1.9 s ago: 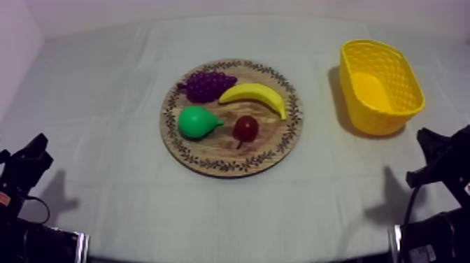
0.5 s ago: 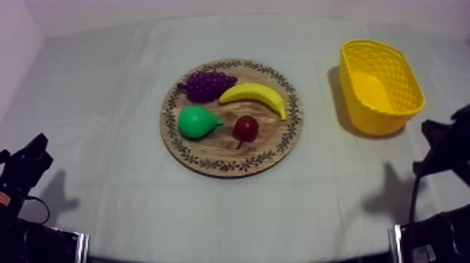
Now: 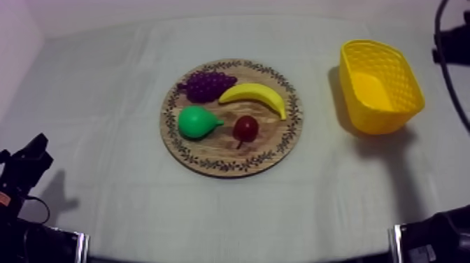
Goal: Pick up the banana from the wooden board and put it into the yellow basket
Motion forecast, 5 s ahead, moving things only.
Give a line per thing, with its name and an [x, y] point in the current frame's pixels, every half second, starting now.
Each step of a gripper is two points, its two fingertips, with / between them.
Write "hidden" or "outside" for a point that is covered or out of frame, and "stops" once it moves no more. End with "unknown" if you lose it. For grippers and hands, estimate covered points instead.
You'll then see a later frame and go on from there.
robot's right gripper: [436, 42]/[436, 42] outside [307, 29]/[307, 28] [262, 56]/[263, 54] [253, 68]/[255, 64] [250, 82]/[257, 60] [247, 99]/[264, 54] [249, 100]/[266, 59] [248, 109]/[265, 70] [249, 108]/[267, 72] [249, 110]/[267, 76]

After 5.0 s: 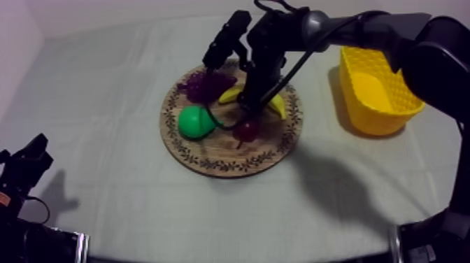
yellow banana: [256, 96] [255, 96] [254, 95] [268, 81] [329, 45] [390, 9] [403, 13] [405, 26] [394, 51] [388, 70] [386, 73]
robot's right gripper: [249, 110]/[267, 76] [252, 105]/[261, 85] [253, 104]/[259, 90] [257, 89]/[264, 75] [283, 38]/[292, 23] outside [396, 23]/[411, 19] [398, 35]/[412, 33] [386, 58]/[400, 55] [381, 75]/[396, 73] [376, 80]/[397, 76]

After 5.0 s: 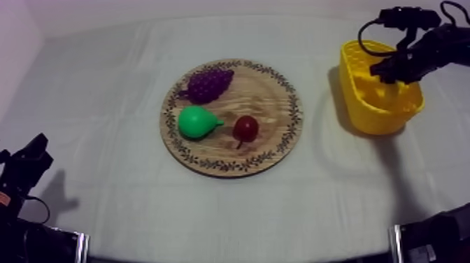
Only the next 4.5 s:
yellow banana: [386, 73] [381, 83] [379, 88] stops
robot's right gripper: [376, 80]/[397, 76] [365, 87]/[404, 81] [365, 85]/[404, 78] [370, 66]/[409, 58] [388, 60]/[426, 48] [413, 74]/[432, 64] [416, 120]/[417, 119] [412, 146]/[413, 146] [420, 141]/[420, 141] [427, 138]/[428, 138]

